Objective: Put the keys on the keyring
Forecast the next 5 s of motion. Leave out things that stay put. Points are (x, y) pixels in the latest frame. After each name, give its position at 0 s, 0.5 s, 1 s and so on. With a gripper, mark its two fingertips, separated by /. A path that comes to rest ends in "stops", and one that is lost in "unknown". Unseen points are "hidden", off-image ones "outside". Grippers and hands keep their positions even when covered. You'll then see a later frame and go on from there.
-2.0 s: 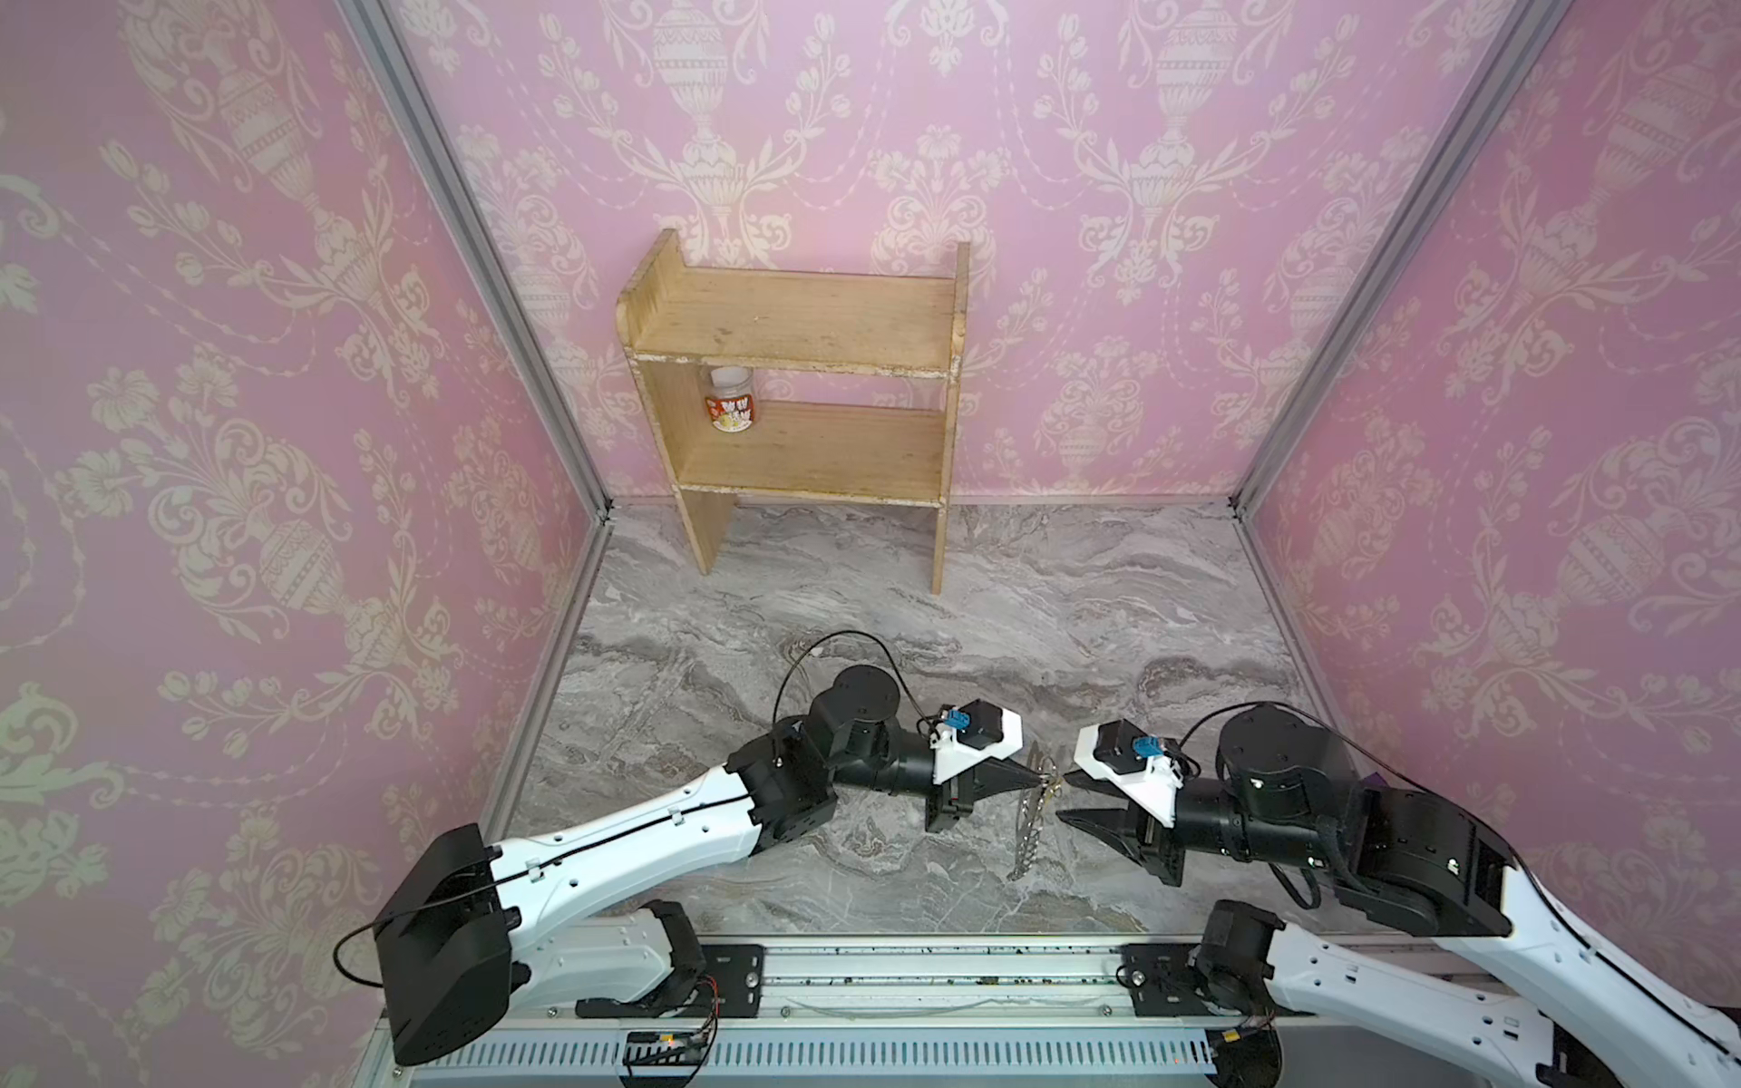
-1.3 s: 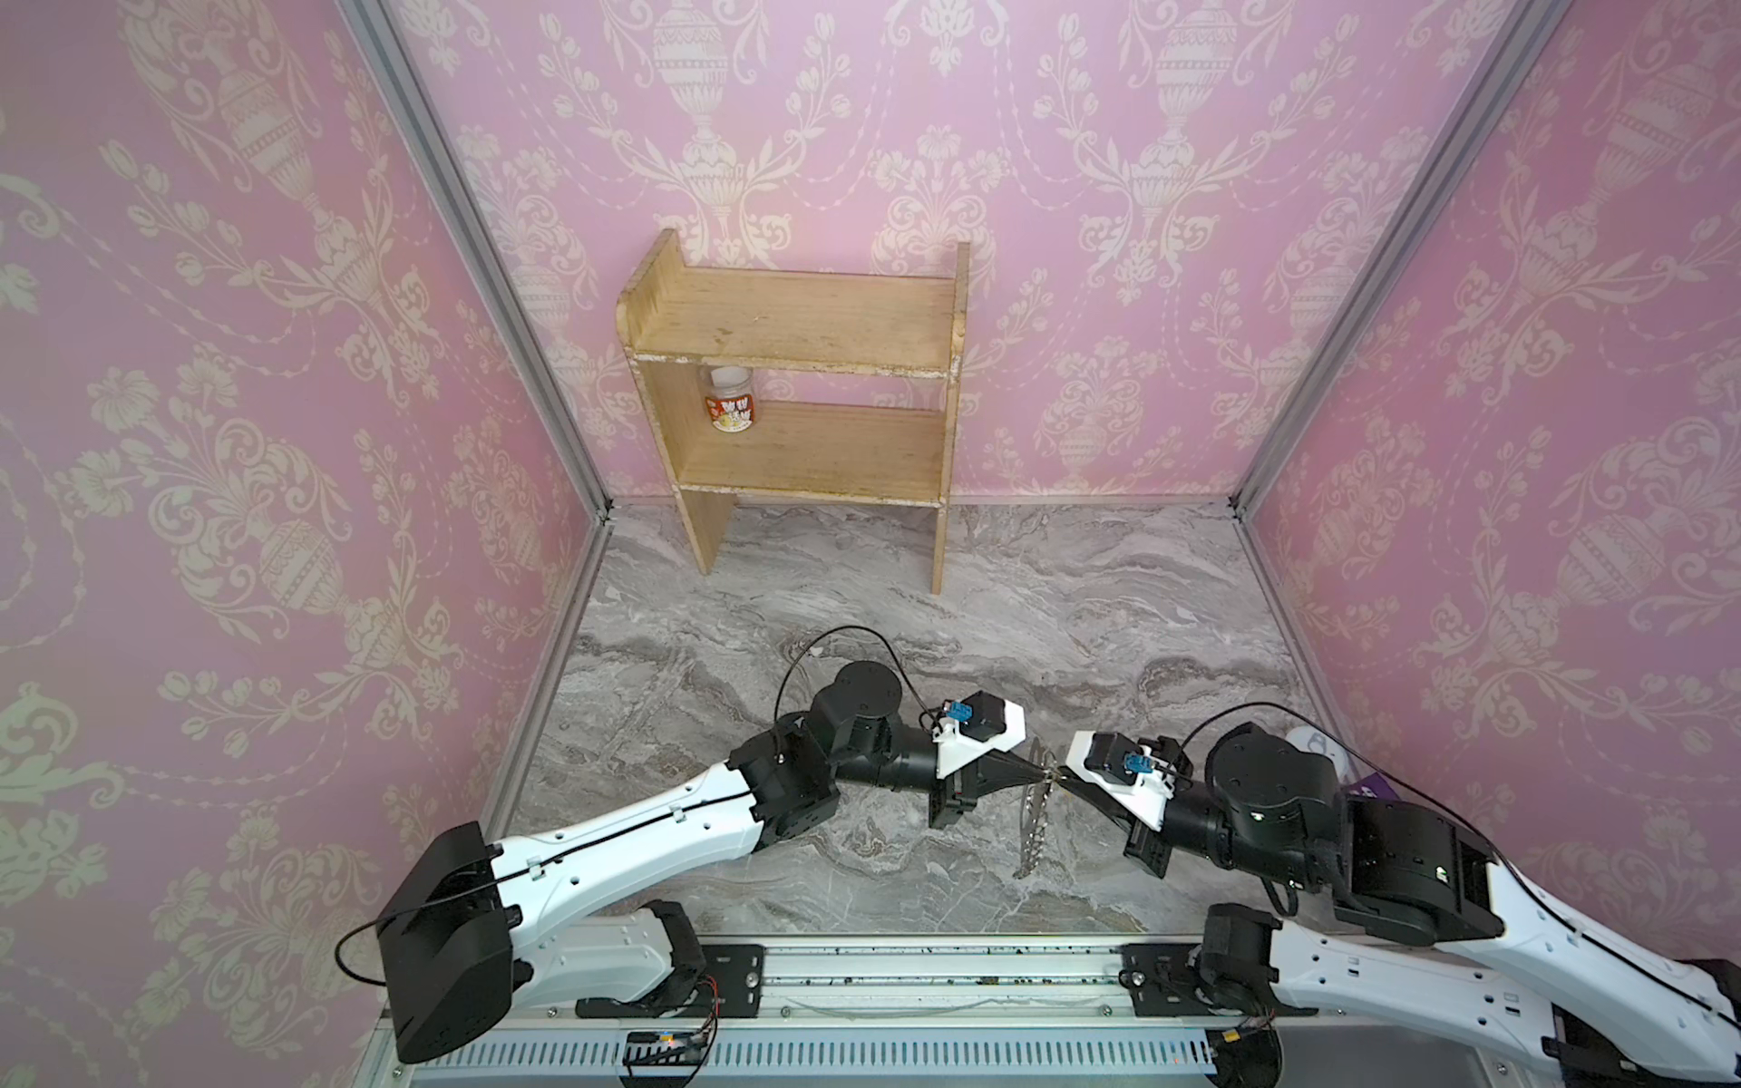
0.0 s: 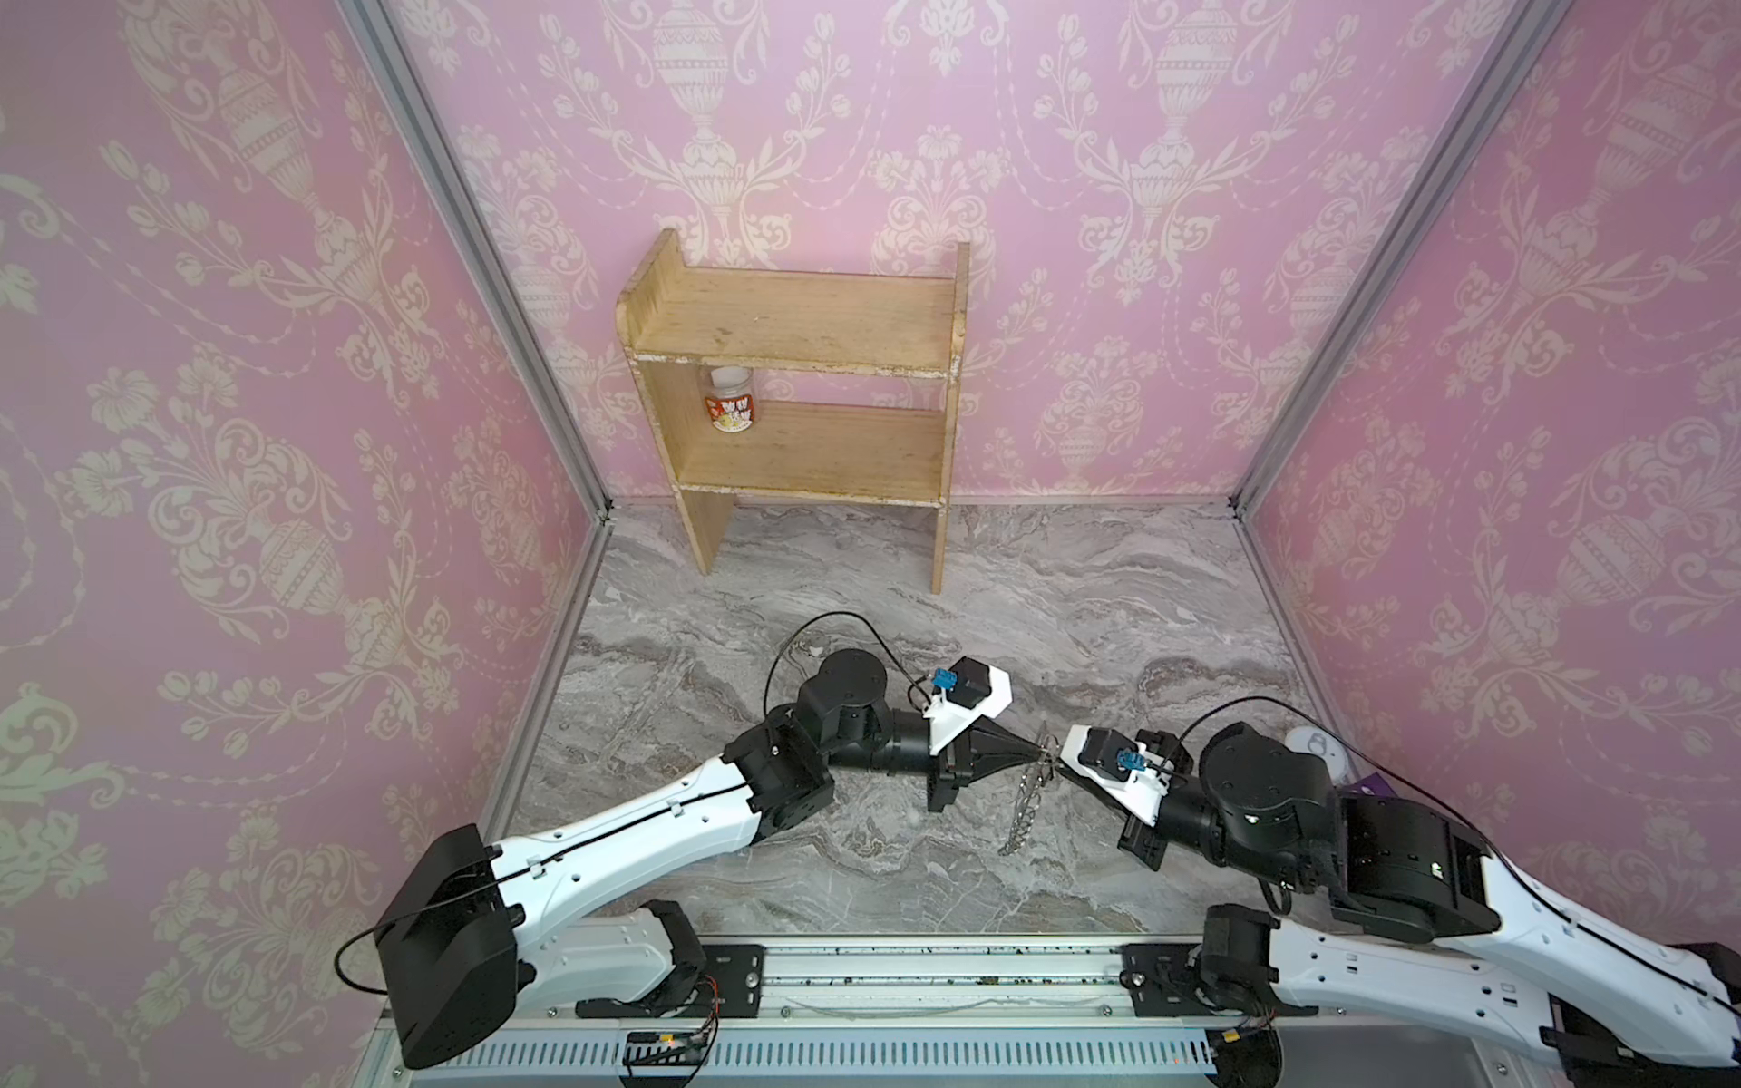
robot's left gripper: (1037, 751)/(1037, 751) (1039, 741)/(1039, 742) (1042, 729)/(1042, 730) (1047, 726)/(1047, 726) (1042, 725)/(1042, 726) (1042, 725)/(1042, 726) (1039, 725)/(1039, 726) (1035, 727)/(1035, 729) (1018, 721)/(1023, 765) (1019, 737)/(1022, 767) (1028, 745)/(1029, 756)
robot's right gripper: (1054, 769)/(1055, 768) (1052, 762)/(1053, 761) (1049, 752)/(1050, 750) (1050, 756)/(1055, 746) (1060, 768)/(1072, 741) (1055, 736)/(1067, 717) (1041, 735)/(1047, 724) (1040, 735)/(1040, 735) (1038, 754)/(1038, 754) stops

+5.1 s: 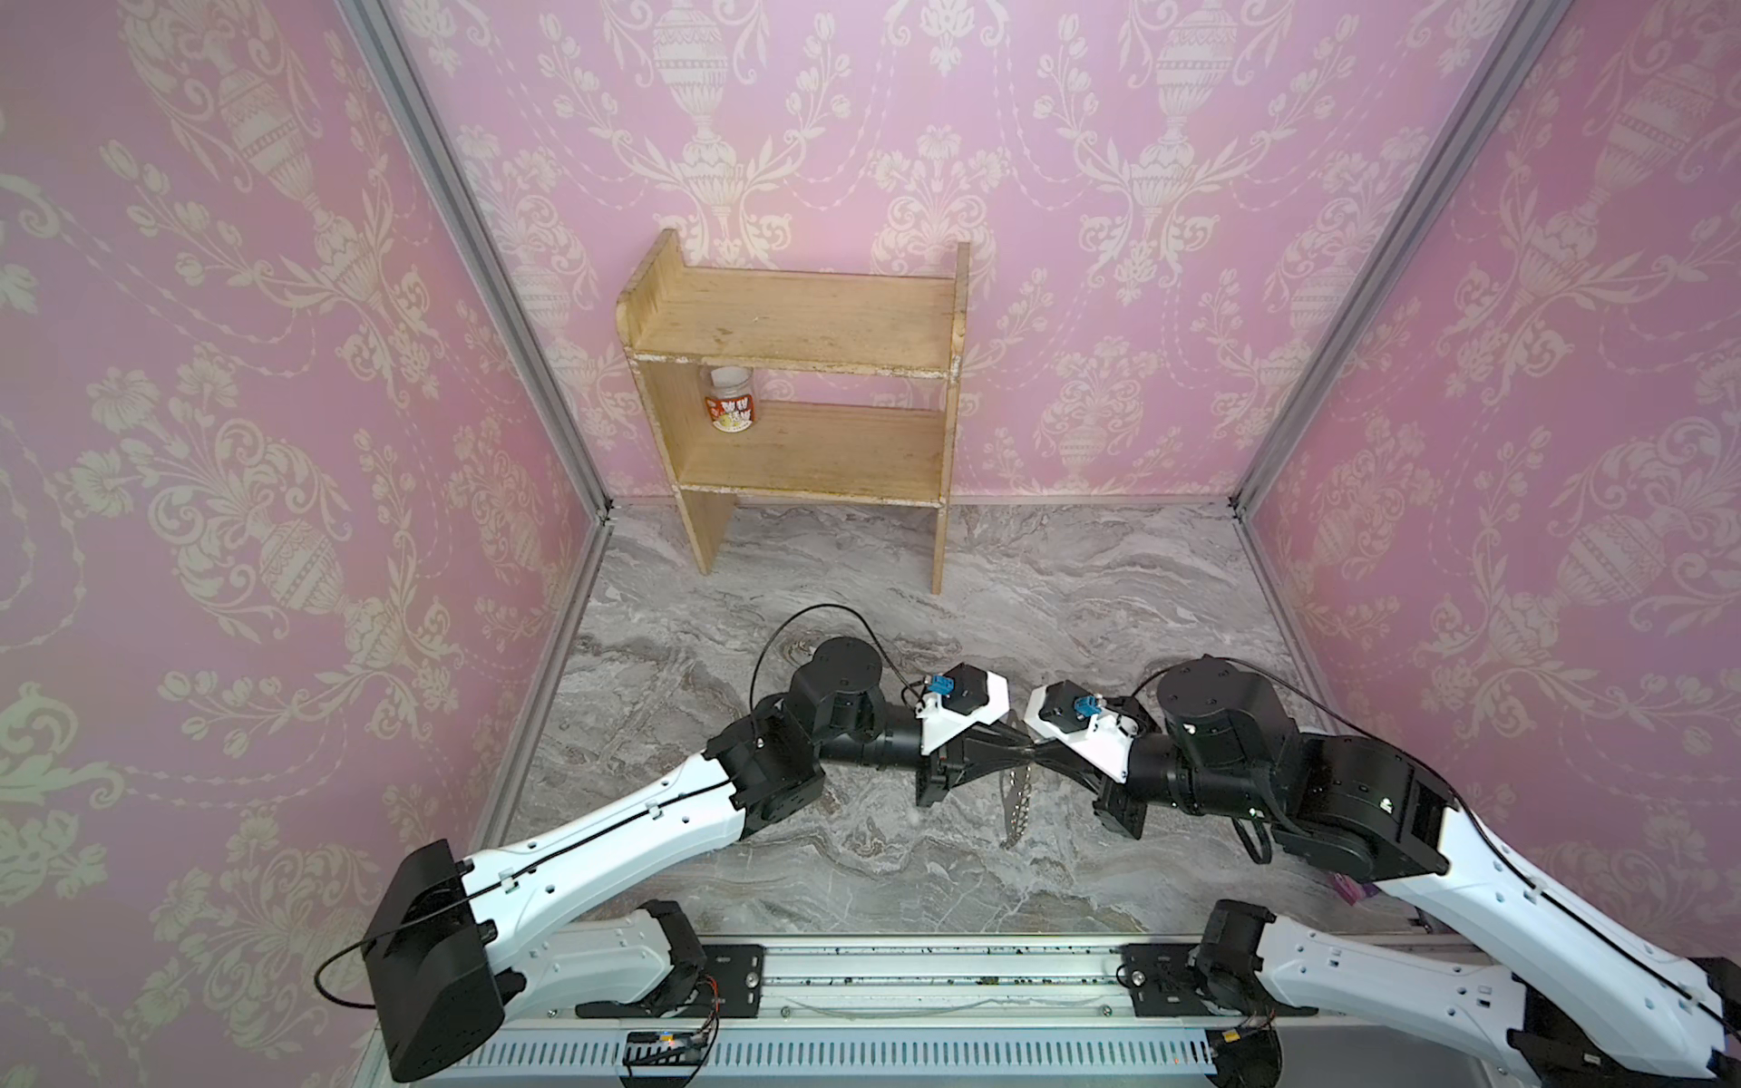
key with yellow tag: (1028, 772) (1027, 768) (1026, 764) (1027, 761) (1031, 757) (1031, 751) (1030, 744) (1028, 740) (1037, 738) stops
robot's left gripper: (1028, 743)/(1030, 759) (1029, 734)/(1033, 759) (1032, 744)/(1032, 749) (1032, 745)/(1033, 750) (1033, 738)/(1033, 739) (1034, 727)/(1034, 728) (1035, 723)/(1035, 724) (1040, 708)/(1040, 709) stops
robot's right gripper: (1032, 754)/(1032, 754) (1032, 750)/(1032, 750) (1032, 750)/(1032, 750) (1032, 750)/(1032, 750) (1034, 753)/(1039, 741) (1038, 745)/(1043, 732) (1039, 733)/(1039, 733) (1029, 726)/(1030, 723) (1053, 736)/(1061, 718) (1047, 736)/(1055, 718) (1041, 724)/(1043, 719)

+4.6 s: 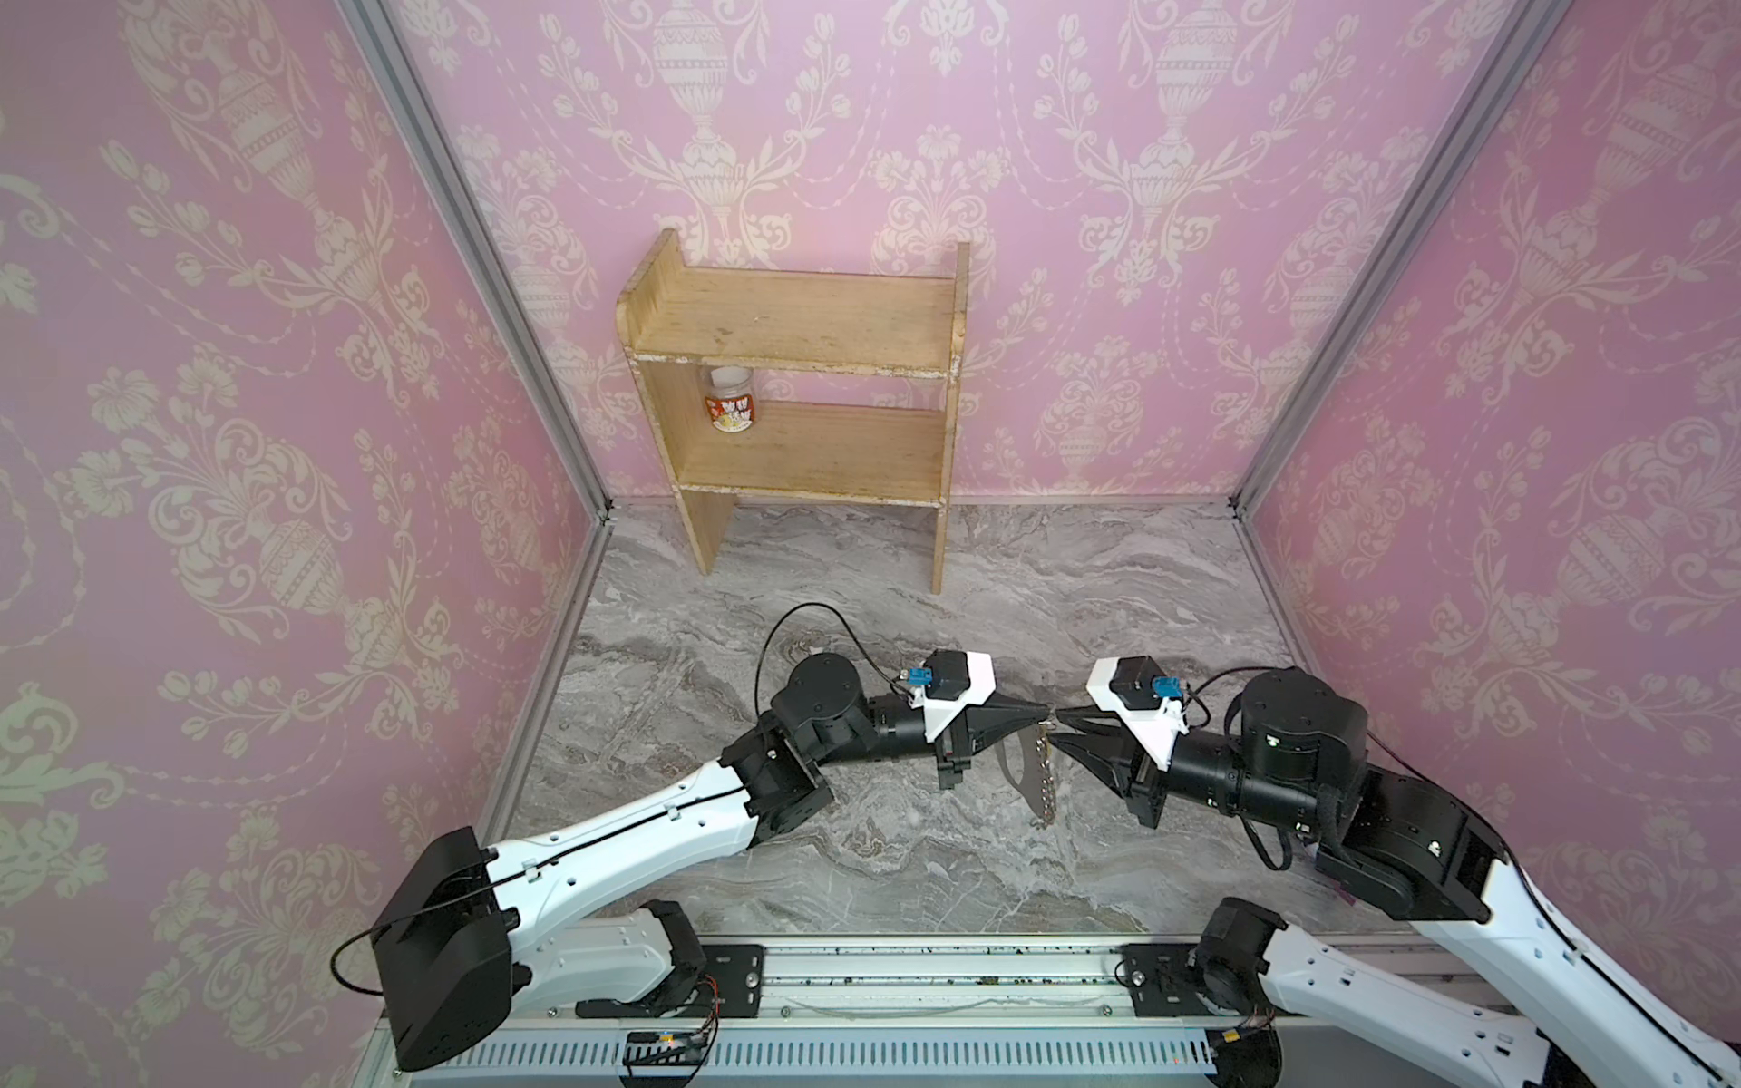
robot's left gripper: (1046, 712)/(1046, 713) (1047, 715)/(1047, 715) (1031, 694)/(1041, 742) (1024, 715)/(1032, 751) (1031, 717)/(1036, 740) (1032, 717)/(1035, 730) (1035, 721)/(1035, 721) (1038, 707)/(1038, 708) (1039, 702)/(1040, 702) (1049, 692)/(1049, 692) (1054, 692)/(1054, 693)

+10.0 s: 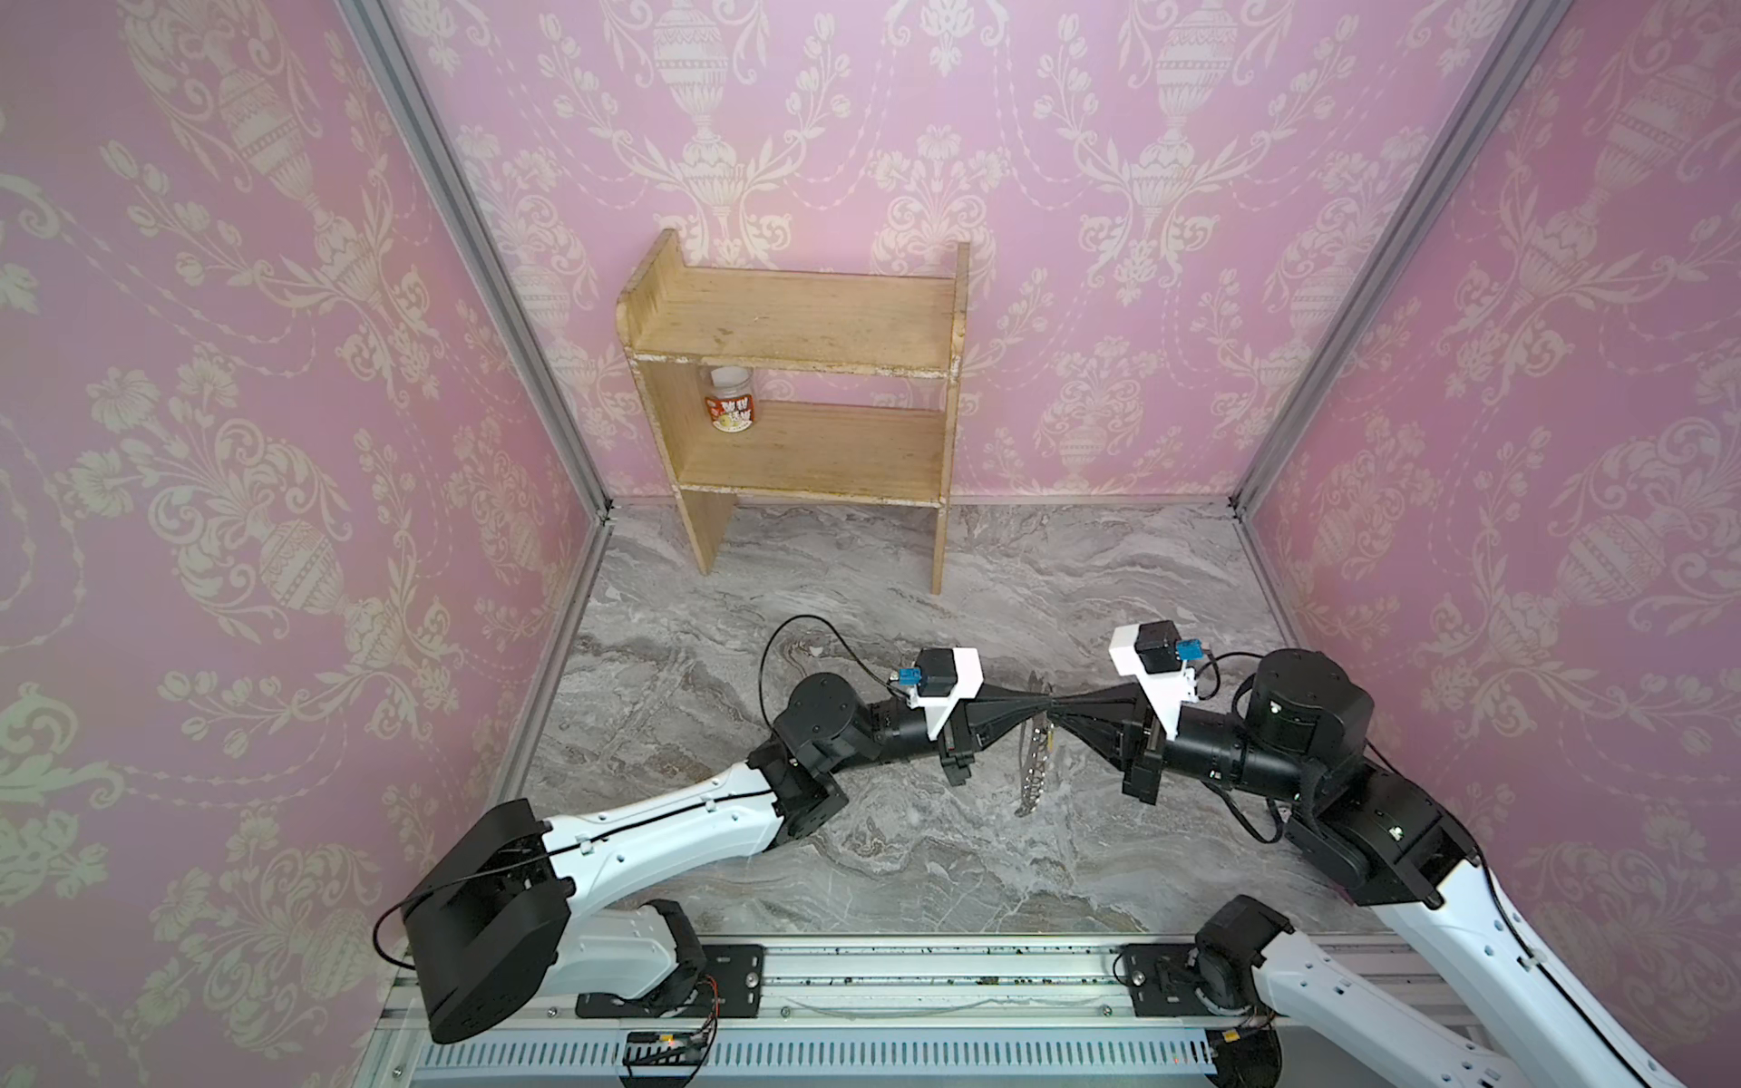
robot's left gripper: (1048, 701)/(1048, 701) (1037, 684)/(1048, 722) (1040, 710)/(1045, 733) (1045, 723)/(1048, 735) (1045, 720)/(1049, 737) (1050, 715)/(1052, 727) (1046, 723)/(1048, 733) (1046, 727)/(1046, 727) (1046, 720)/(1046, 721) (1046, 712)/(1046, 713) (1048, 701)/(1048, 701)
robot's right gripper: (1045, 711)/(1046, 709) (1051, 724)/(1051, 724) (1051, 732)/(1051, 732) (1050, 726)/(1050, 726) (1048, 727)/(1048, 727) (1045, 733)/(1045, 733) (1048, 731)/(1048, 731) (1046, 741)/(1052, 721) (1054, 745)/(1061, 725) (1052, 733)/(1052, 733) (1041, 728)/(1041, 728)

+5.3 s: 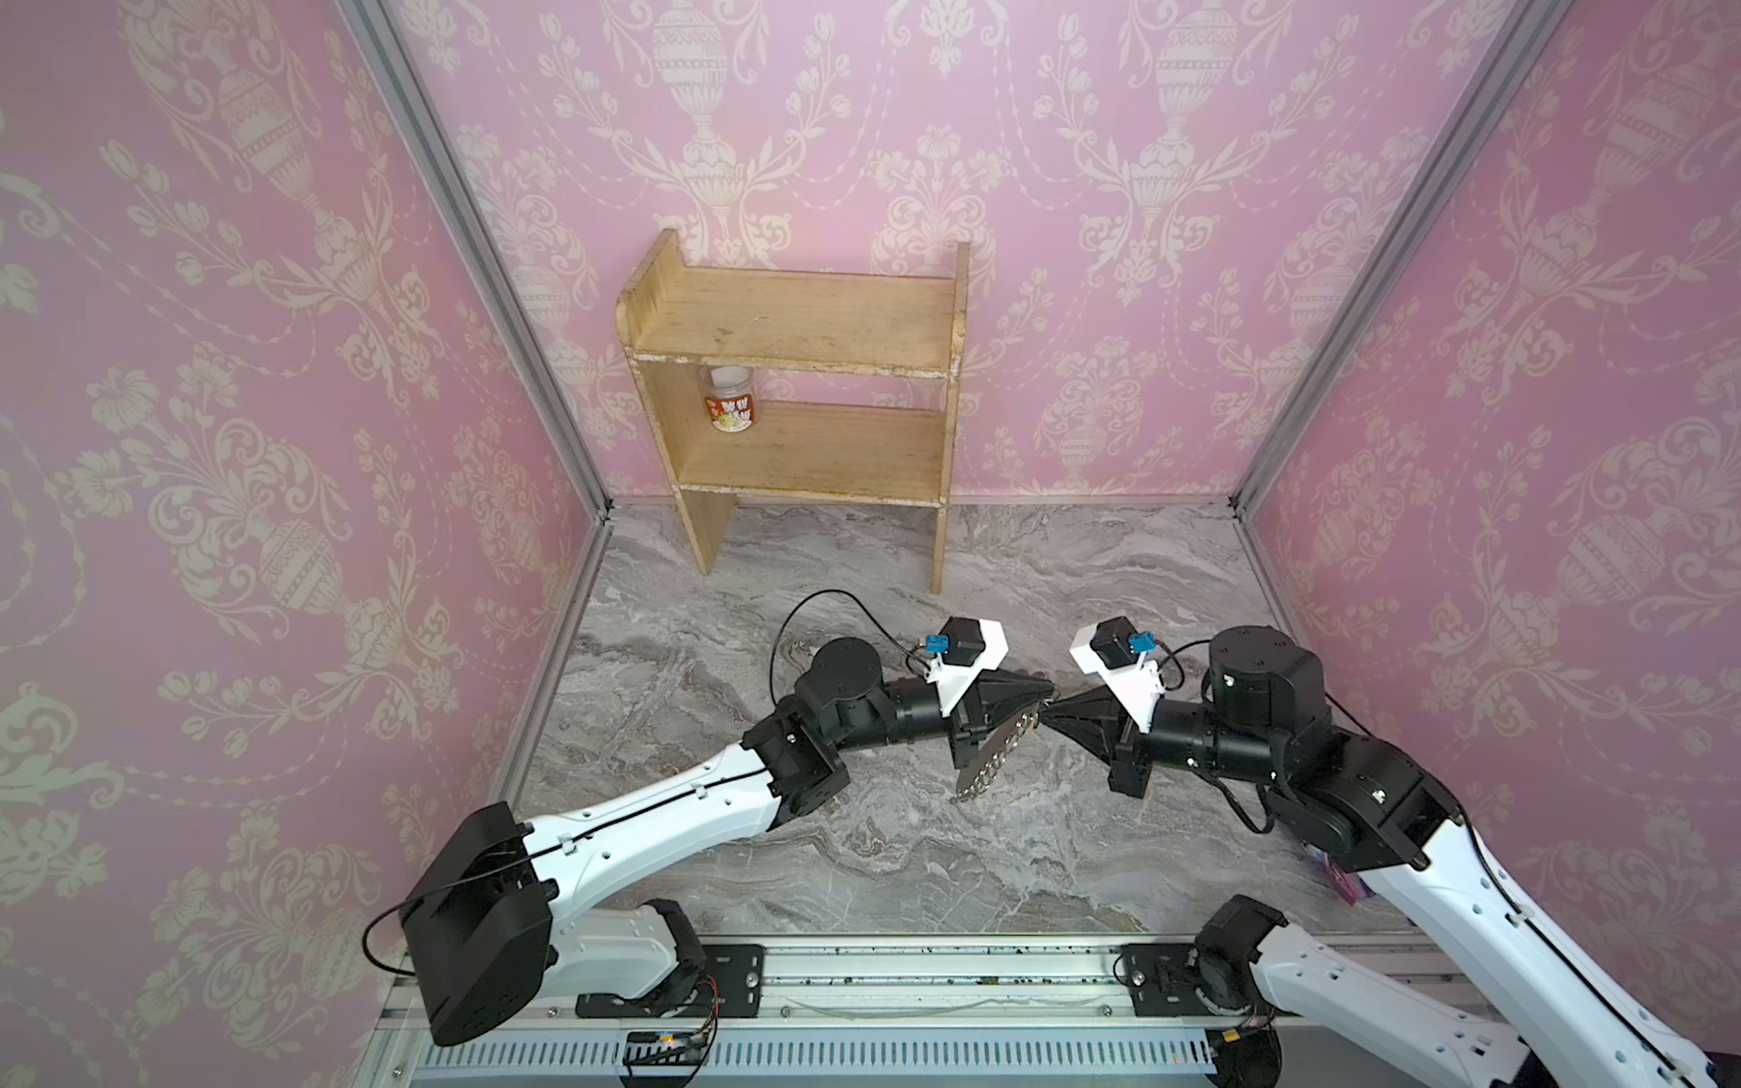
metal plate with keyrings: (1001, 734) (1001, 738) (1023, 748) (1010, 766) (1002, 762) (984, 759) (914, 745) (948, 762) stops
key with yellow tag: (1031, 726) (1029, 728) (1034, 743) (1047, 748) (1047, 748) (1007, 748) (948, 738) (1007, 799) stops
robot's left gripper: (1052, 689)/(1052, 689) (1044, 691)/(1044, 692) (1026, 707)/(1027, 707) (1003, 694)/(1015, 721) (964, 678)/(996, 742) (892, 673)/(944, 738) (855, 681)/(914, 738) (858, 682)/(918, 741) (857, 682)/(917, 738) (781, 652)/(851, 682) (681, 645)/(754, 649)
robot's right gripper: (1036, 716)/(1036, 716) (1034, 718)/(1034, 718) (1036, 729)/(1036, 729) (1041, 725)/(1041, 725) (1042, 723)/(1042, 723) (1001, 723)/(1001, 723) (940, 716)/(940, 716) (995, 777)/(996, 777) (1009, 770)/(1045, 757) (1043, 704)/(1105, 691) (1090, 664)/(1160, 654)

